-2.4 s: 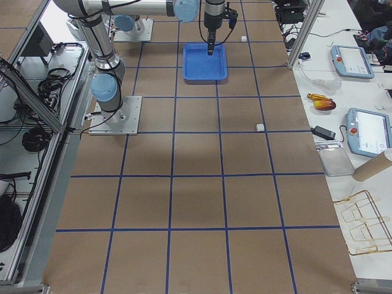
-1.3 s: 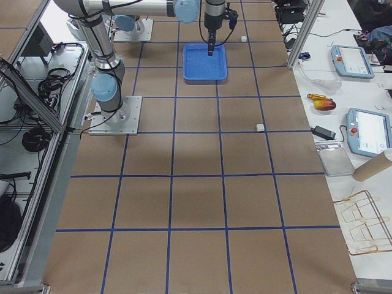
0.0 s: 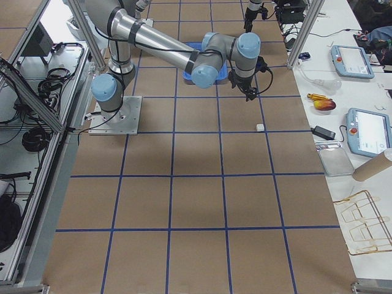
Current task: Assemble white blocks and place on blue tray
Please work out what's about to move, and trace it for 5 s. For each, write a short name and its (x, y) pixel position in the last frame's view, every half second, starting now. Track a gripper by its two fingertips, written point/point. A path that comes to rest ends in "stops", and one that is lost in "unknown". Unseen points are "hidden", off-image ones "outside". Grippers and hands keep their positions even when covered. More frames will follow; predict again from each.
small white block: hidden hidden hidden (243, 36) (229, 38) (210, 46) (204, 57) (203, 60) stops
robot's left gripper: (246, 29)/(247, 37) (244, 33)/(245, 41) (245, 37)/(245, 41) (244, 35)/(244, 38) (229, 36)/(230, 39) (209, 44)/(210, 48) (205, 56)/(205, 59) (204, 59)/(204, 62) (204, 59)/(205, 62) (204, 59)/(205, 63) (206, 55)/(207, 62)
robot's right gripper: (234, 87)/(247, 100) (241, 103)/(258, 111) (248, 117)/(266, 120) (251, 125)/(269, 125) (255, 131)/(271, 131) (252, 131)/(268, 132) (251, 130)/(266, 130) stops

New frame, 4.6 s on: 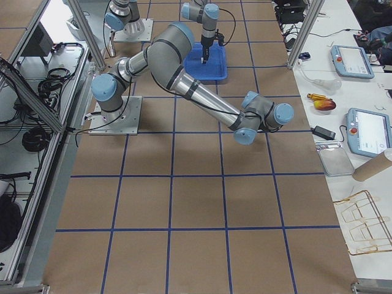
small white block: hidden hidden hidden hidden hidden hidden hidden (214, 70) (208, 68) stops
robot's left gripper: (204, 59)/(205, 63) (206, 53)/(208, 60) (207, 42)/(209, 50) (207, 30)/(209, 38) (204, 28)/(206, 35) (202, 35)/(202, 39) (203, 47)/(203, 47) (203, 52)/(203, 52) (203, 55)/(203, 55) stops
robot's right gripper: (252, 129)/(265, 130) (252, 129)/(265, 130) (253, 130)/(264, 130) (255, 129)/(261, 129) (252, 116)/(258, 116) (243, 91)/(249, 92) (230, 73)/(235, 73) (211, 72)/(216, 72) (205, 68)/(210, 68) stops

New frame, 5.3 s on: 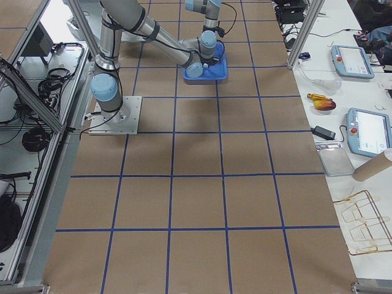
robot's right gripper: (203, 67)/(208, 67) (202, 67)/(207, 67) (202, 67)/(207, 67) (202, 66)/(207, 66) (200, 65)/(209, 66) (200, 61)/(213, 65) (207, 55)/(218, 65) (215, 53)/(218, 66) (214, 50)/(213, 62) stops

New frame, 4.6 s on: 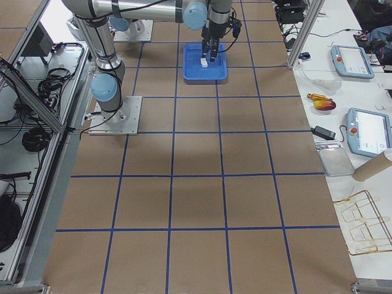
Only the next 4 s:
robot's left gripper: (204, 58)/(204, 58) (204, 58)/(204, 58) (204, 58)/(204, 58) (209, 51)/(209, 51) (211, 35)/(211, 35) (208, 14)/(208, 14) outside outside outside

